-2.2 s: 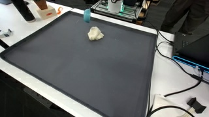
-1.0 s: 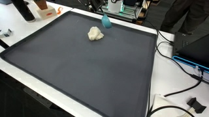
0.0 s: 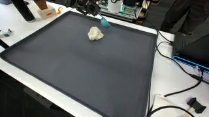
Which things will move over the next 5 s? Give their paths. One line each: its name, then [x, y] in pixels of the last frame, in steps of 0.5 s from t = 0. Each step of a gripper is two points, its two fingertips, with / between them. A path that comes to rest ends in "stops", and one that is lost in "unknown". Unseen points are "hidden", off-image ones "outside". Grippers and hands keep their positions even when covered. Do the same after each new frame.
teal measuring scoop: [104, 22] [101, 23] [99, 24] [96, 23] [91, 20] [89, 18] [90, 14] [91, 10] [92, 7] [93, 5] [92, 5]
gripper: [96, 16]/[101, 10] [93, 18]/[97, 12] [91, 18]/[95, 12] [89, 17]/[93, 11] [85, 14]/[88, 8] [83, 10]/[87, 5] [85, 4]/[89, 1] outside outside outside outside

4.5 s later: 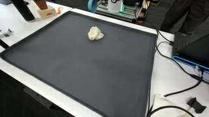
teal measuring scoop: [93, 5] [92, 5] [92, 5] [92, 4] [94, 6] [91, 14] [92, 20] [93, 24] [93, 26] [92, 28] [92, 28]
gripper: outside outside outside outside outside [82, 10]/[84, 3] [84, 17]/[85, 11] [86, 21]/[87, 16] [86, 25]/[86, 20] [84, 26]/[85, 21] [84, 27]/[86, 22]

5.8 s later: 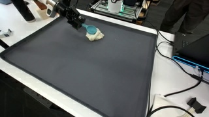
teal measuring scoop: [90, 29] [90, 29] [90, 29] [92, 27] [90, 24] [88, 19] [85, 16] [81, 13] [79, 11] [79, 11] [74, 12]
gripper: [82, 26]/[84, 22] [82, 26]/[84, 22] [83, 25]/[85, 21] [83, 23]/[87, 19] [84, 17]/[88, 13] [80, 11]/[86, 7] [77, 5]/[84, 3] [73, 0]/[81, 0] outside outside outside/[76, 1]

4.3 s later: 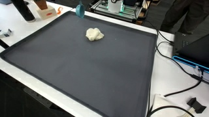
teal measuring scoop: [80, 10] [77, 12] [66, 12] [66, 10] [67, 8] [69, 9] [70, 14] [71, 18] [71, 22] [73, 27] [74, 30]
gripper: outside outside outside/[71, 2] outside/[71, 1] outside/[75, 3] [72, 1]/[77, 10] [74, 8]/[79, 16] [74, 12]/[79, 19] [74, 18]/[80, 24] [76, 23]/[83, 28] [77, 25]/[83, 29]

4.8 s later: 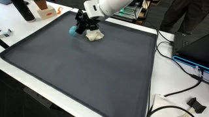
teal measuring scoop: [74, 30] [75, 29] [76, 28] [80, 27] [85, 27] [89, 26] [91, 22] [92, 18] [91, 16] [94, 18] [99, 18]
gripper: [77, 25]/[83, 29] [77, 22]/[84, 27] [80, 19]/[87, 23] [82, 15]/[90, 19] [85, 14]/[94, 17] [89, 13]/[98, 14] [89, 8]/[98, 10] [89, 5]/[98, 6] [88, 3]/[97, 4] [90, 5]/[99, 5] [91, 9]/[98, 5]

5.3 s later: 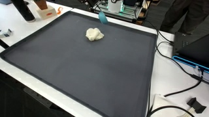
teal measuring scoop: [103, 17] [106, 11] [102, 12] [96, 17] [91, 21] [88, 23] [88, 24] [87, 22] [86, 18] [84, 14] [84, 12]
gripper: [93, 8]/[100, 2] [96, 5]/outside [91, 10]/[94, 1] [87, 14]/[89, 6] [82, 18]/[84, 11] [80, 20]/[82, 14] [80, 21]/[83, 15] [78, 18]/[81, 13] [76, 12]/[80, 8] [76, 5]/[81, 2] [76, 1]/outside

